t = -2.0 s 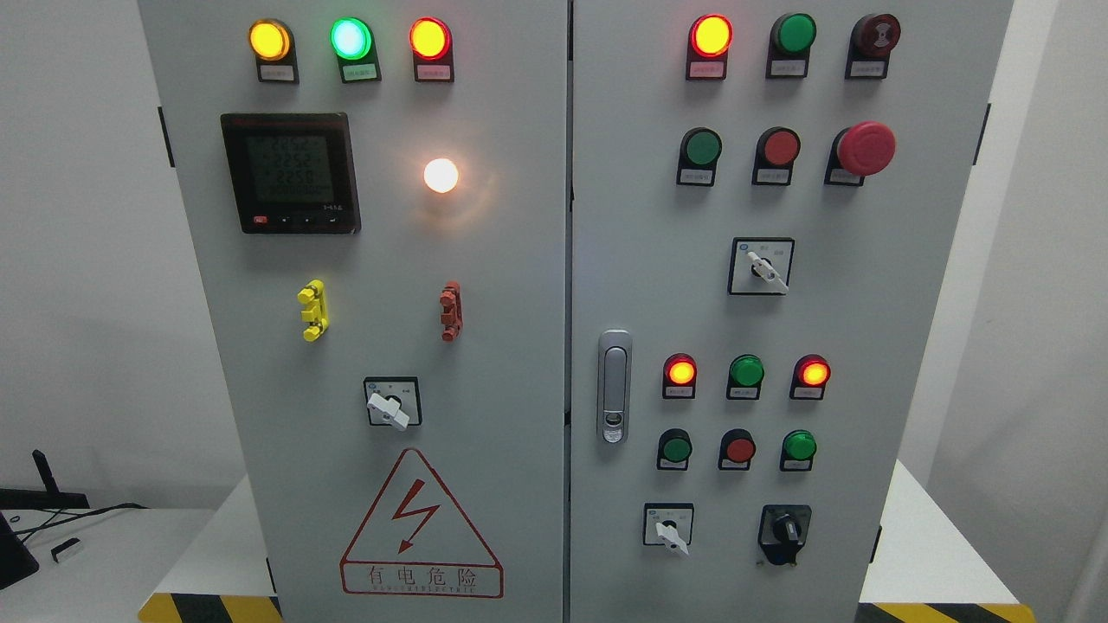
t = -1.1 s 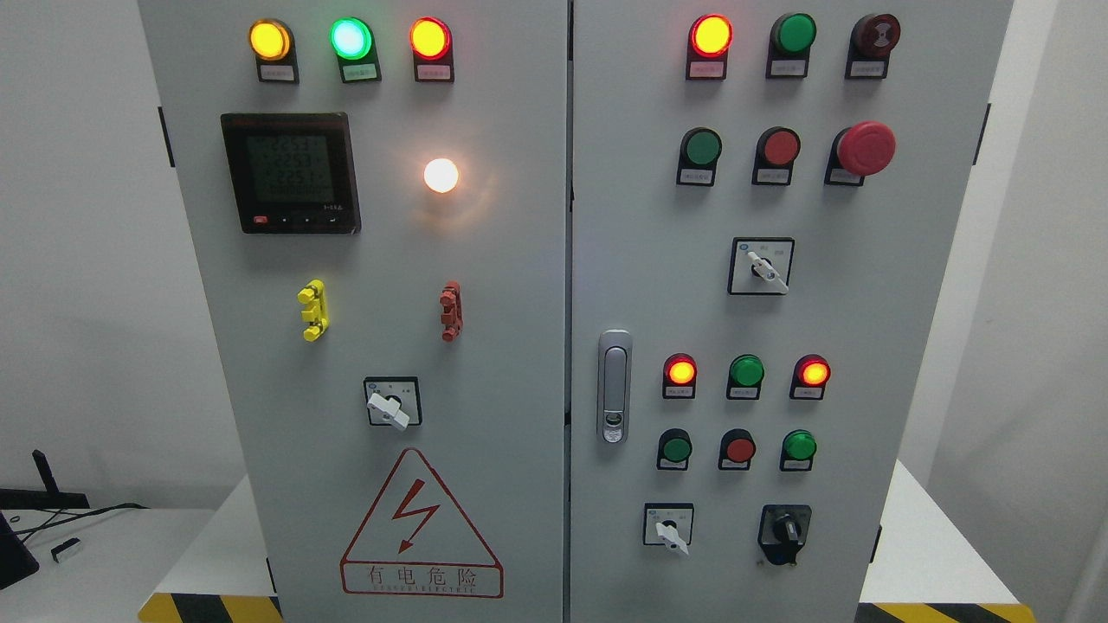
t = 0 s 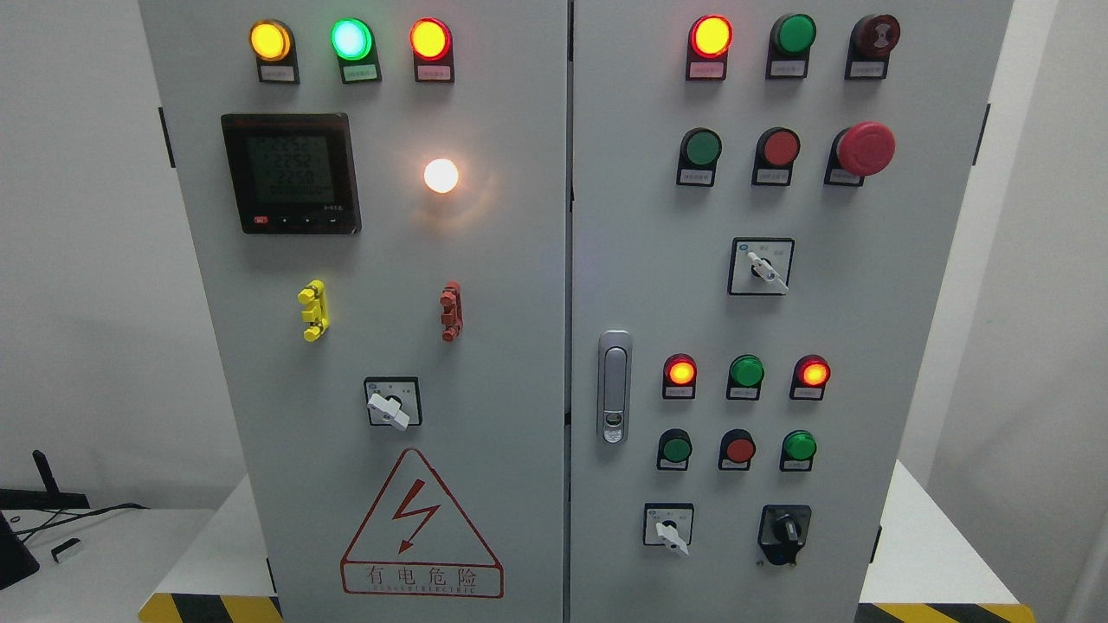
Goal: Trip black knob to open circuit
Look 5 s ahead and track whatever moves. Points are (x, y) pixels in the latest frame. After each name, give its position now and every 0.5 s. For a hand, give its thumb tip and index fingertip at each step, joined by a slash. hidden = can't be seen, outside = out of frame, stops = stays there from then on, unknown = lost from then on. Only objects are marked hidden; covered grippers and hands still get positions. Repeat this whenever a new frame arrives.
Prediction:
robot hand: outside outside outside outside outside outside (918, 613)/(935, 604) (877, 598)/(893, 587) (835, 583)/(849, 570) (810, 574)/(822, 562) (797, 571)/(810, 558)

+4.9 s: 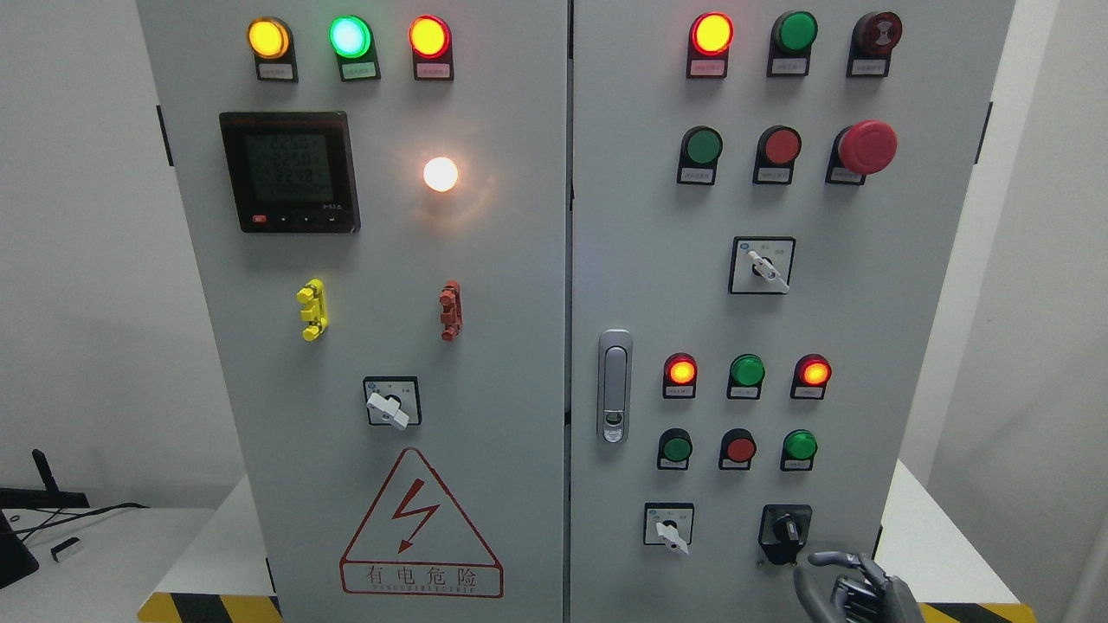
robot hand: (798, 571)/(812, 559) (791, 569)/(803, 556) (788, 565)/(800, 553) (779, 564)/(792, 552) (767, 564)/(783, 552) (760, 563)/(781, 549) (754, 562)/(779, 547) (753, 562)/(779, 546) (763, 565)/(783, 550) (772, 568)/(788, 554) (777, 569)/(789, 559)

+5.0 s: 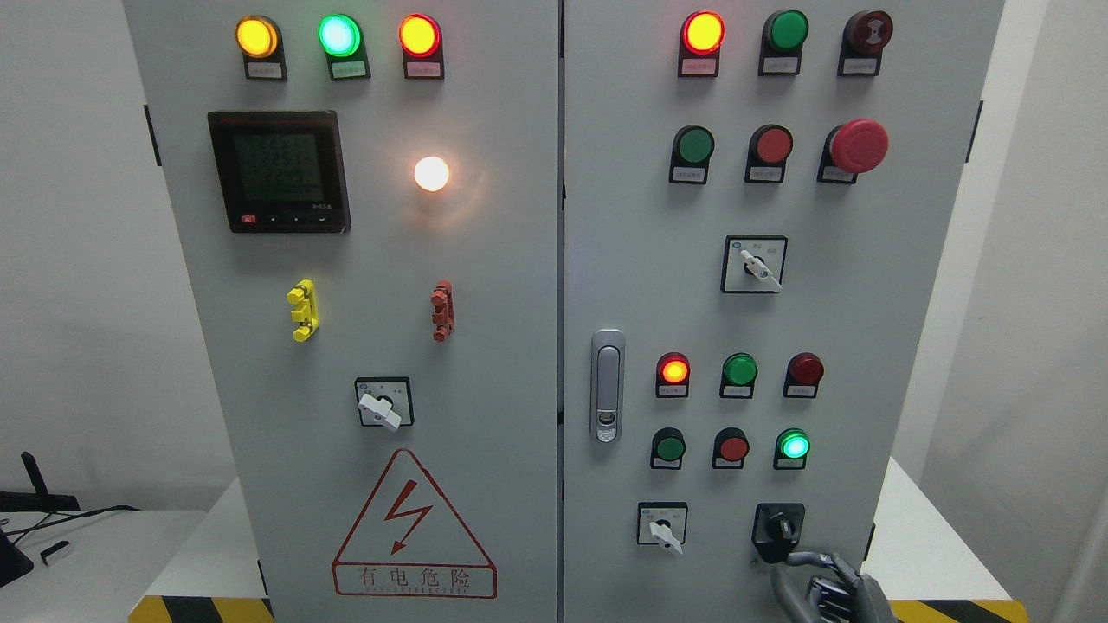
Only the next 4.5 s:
robot hand: (777, 569)/(789, 559) (795, 569)/(804, 559) (805, 568)/(814, 557) (827, 578)/(836, 571) outside outside outside outside outside outside

